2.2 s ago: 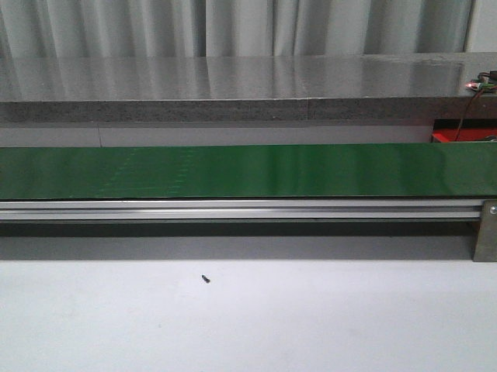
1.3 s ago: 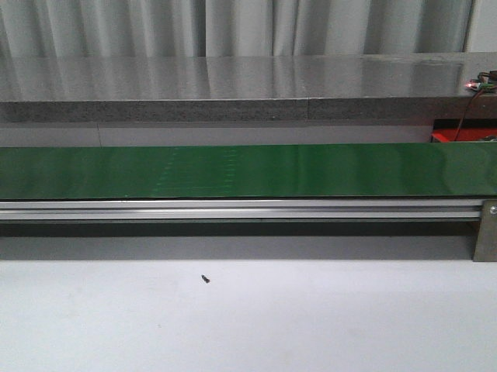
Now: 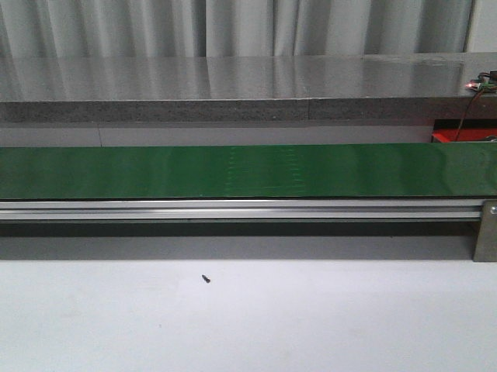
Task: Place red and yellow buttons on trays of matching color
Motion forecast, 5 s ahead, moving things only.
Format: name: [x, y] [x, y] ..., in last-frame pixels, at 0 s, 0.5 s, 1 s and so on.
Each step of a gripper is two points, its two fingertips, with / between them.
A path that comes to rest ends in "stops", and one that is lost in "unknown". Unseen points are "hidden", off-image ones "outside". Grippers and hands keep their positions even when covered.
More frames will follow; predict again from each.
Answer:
yellow push button: hidden [1, 164] [9, 147] [33, 146] [59, 146] [85, 145] [114, 145] [145, 145] [176, 144] [206, 144] [233, 144]

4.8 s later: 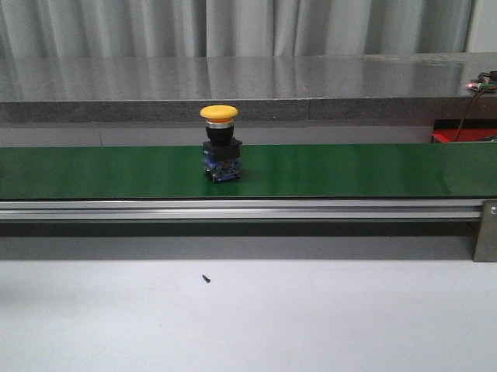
yellow push button: [221, 144] [250, 144] [280, 144] [309, 143] [339, 143] [371, 142] [392, 138] [443, 118] hidden hidden hidden
yellow push button: hidden hidden hidden [46, 144] [76, 143] [105, 143] [134, 143] [162, 143] [190, 142] [220, 142] [249, 142]
robot's right gripper: outside outside outside outside [447, 81]/outside [376, 98]/[429, 97] [372, 136]/[397, 133] [420, 91]/[448, 91] outside outside outside

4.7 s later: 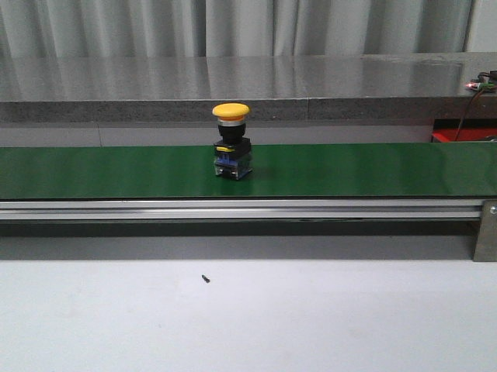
yellow push button: [232, 142] [260, 141] [289, 141] [320, 140] [351, 140] [380, 139] [408, 140] [426, 140] hidden hidden hidden
robot's right gripper: outside outside outside outside [449, 105]/[479, 103] [418, 142]/[451, 137] [382, 129]/[416, 123] [397, 144]/[418, 140] [493, 96]/outside outside outside

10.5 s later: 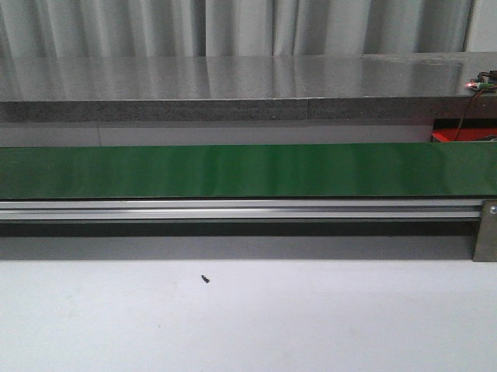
red push button: hidden hidden hidden hidden [0, 160] [5, 143] [22, 140] [46, 139] [72, 139] [96, 139] [121, 139]

